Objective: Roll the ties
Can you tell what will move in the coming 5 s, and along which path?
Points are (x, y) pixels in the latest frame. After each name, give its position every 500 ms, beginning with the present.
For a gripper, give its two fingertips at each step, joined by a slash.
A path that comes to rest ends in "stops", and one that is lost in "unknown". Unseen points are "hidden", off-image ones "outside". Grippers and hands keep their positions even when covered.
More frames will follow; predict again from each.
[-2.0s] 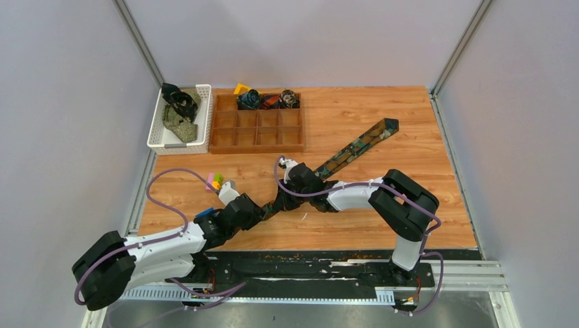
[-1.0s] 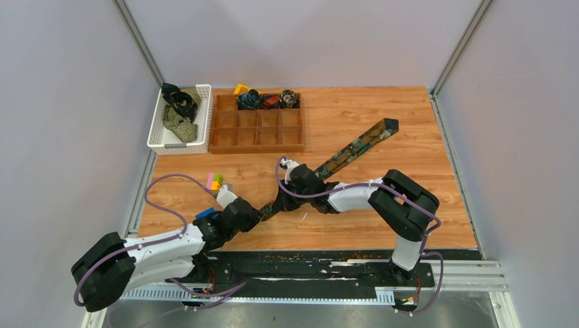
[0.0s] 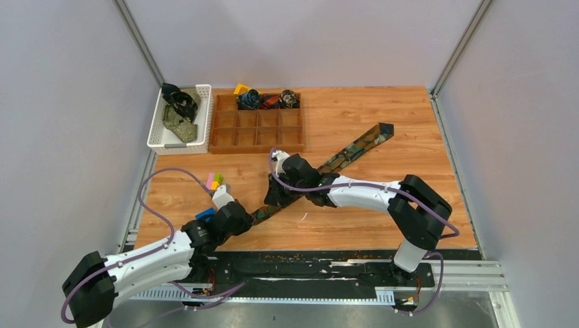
robot's left gripper: (253, 218)/(253, 218) (248, 220)/(248, 220) (248, 218)/(248, 218) (250, 215)/(250, 215) (249, 215)/(249, 215) (249, 216)/(249, 216) (249, 217)/(249, 217) (249, 218)/(249, 218) (254, 214)/(254, 214) (259, 210)/(259, 210) (263, 207)/(263, 207)
robot's right gripper: (265, 202)/(266, 201) (261, 213)/(262, 213) (260, 215)/(261, 215) (259, 216)/(260, 215) (263, 212)/(263, 211) (256, 208)/(257, 207) (255, 213)/(256, 213) (255, 217)/(256, 216) (258, 216)/(259, 215) (262, 212)/(263, 212) (270, 208)/(271, 208)

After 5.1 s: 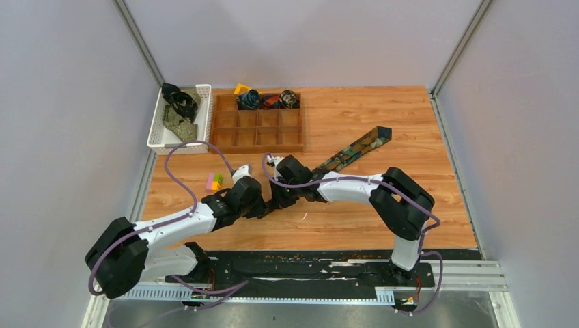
robot's left gripper: (262, 207)/(266, 206) (264, 205)/(270, 203) (261, 202)/(267, 200) (260, 200)/(269, 197) (259, 196)/(270, 193) (246, 195)/(261, 191) (236, 203)/(252, 200) (236, 208)/(251, 204) (243, 211)/(257, 208) (248, 211)/(261, 206) (249, 213)/(260, 206)
robot's right gripper: (272, 207)/(273, 206) (274, 206)/(279, 204) (269, 207)/(276, 204) (269, 207)/(277, 203) (269, 205)/(277, 202) (269, 206)/(279, 202) (260, 199)/(268, 196) (266, 203)/(270, 202) stops

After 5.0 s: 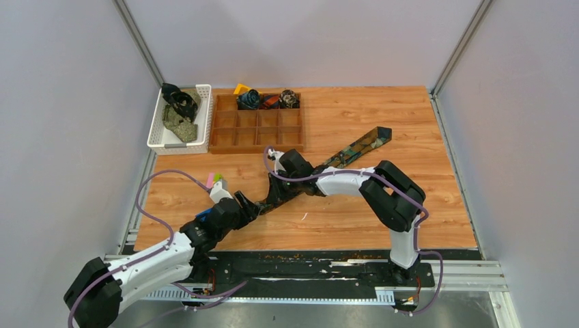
green and brown patterned tie: (333, 167) (333, 167) (333, 166) (333, 166) (331, 169) (326, 172) (324, 173) (322, 174) stops
robot's left gripper: (248, 213)/(259, 207) (253, 210)/(261, 203) (258, 209)/(262, 203) (263, 206)/(264, 205) (257, 212)/(259, 211) (249, 215)/(250, 214) (247, 216)/(249, 215) (247, 213)/(248, 212) (246, 210)/(248, 209) (242, 214)/(244, 213) (241, 214)/(243, 213)
robot's right gripper: (269, 201)/(271, 200) (269, 201)/(271, 200) (269, 200)/(271, 200) (270, 202)/(277, 199) (268, 205)/(272, 203) (262, 212)/(263, 211) (261, 212)/(262, 212) (258, 214)/(259, 213) (253, 220)/(254, 220) (255, 219)/(256, 218) (251, 213)/(252, 212)

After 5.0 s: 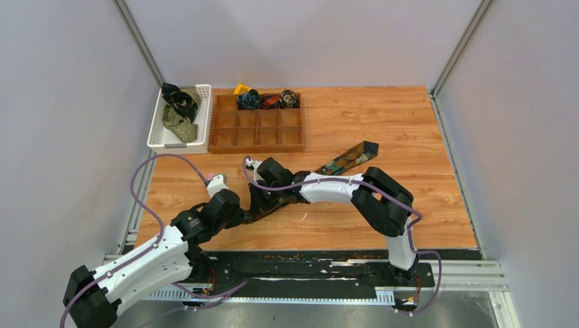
robot's left gripper: (241, 214)/(243, 213) (238, 217)/(240, 216) (240, 215)/(242, 215) (247, 211)/(249, 211) (255, 207)/(257, 206) (255, 208)/(267, 205) (259, 208)/(271, 206) (261, 205)/(273, 202) (257, 203)/(268, 200) (249, 199)/(260, 195) (234, 198)/(245, 194)
robot's right gripper: (251, 213)/(252, 212) (244, 218)/(245, 218) (245, 218)/(246, 218) (253, 215)/(254, 215) (265, 210)/(266, 209) (271, 212)/(272, 211) (274, 209)/(276, 209) (275, 210)/(277, 209) (269, 210)/(277, 207) (260, 210)/(269, 207) (259, 210)/(266, 208)

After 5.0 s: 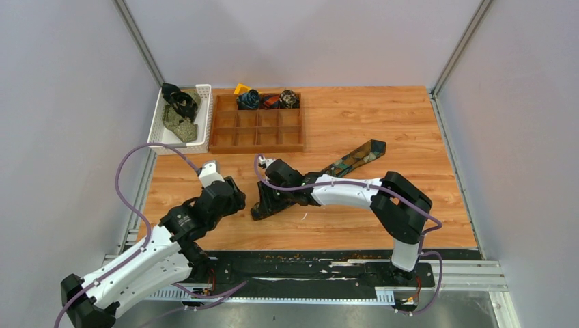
green and brown patterned tie: (327, 174) (327, 174) (327, 174) (327, 174) (327, 174) (327, 174) (326, 174) (323, 176) (317, 180) (314, 182) (313, 183)
robot's left gripper: (233, 198)/(244, 195) (233, 205)/(244, 201) (239, 212)/(253, 208) (247, 214)/(259, 209) (250, 214)/(259, 207) (251, 212)/(258, 205) (256, 207)/(258, 204) (252, 208)/(254, 207) (244, 213)/(246, 211) stops

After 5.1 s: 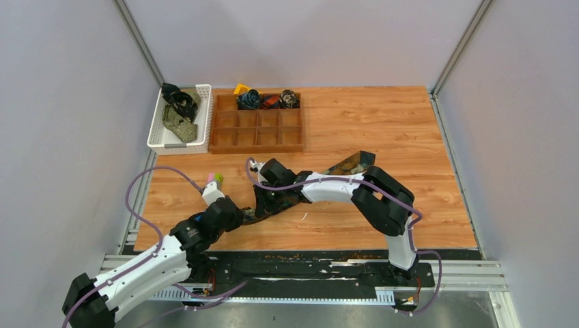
green and brown patterned tie: (312, 184) (311, 184) (310, 185) (305, 187) (301, 188) (300, 189) (300, 189) (303, 190) stops
robot's left gripper: (241, 214)/(243, 213) (242, 213)/(245, 212) (240, 211)/(242, 211) (230, 210)/(233, 209) (229, 211)/(232, 210) (229, 209)/(232, 209) (237, 210)/(240, 210) (241, 208)/(247, 207) (248, 204)/(258, 202) (230, 199)/(247, 195) (220, 211)/(236, 205)
robot's right gripper: (257, 214)/(258, 213) (257, 215)/(258, 214) (259, 214)/(260, 213) (254, 212)/(255, 212) (239, 215)/(240, 215) (235, 216)/(236, 216) (246, 217)/(246, 217) (259, 210)/(260, 209) (264, 205)/(265, 205) (257, 208)/(258, 208) (242, 209)/(243, 208)

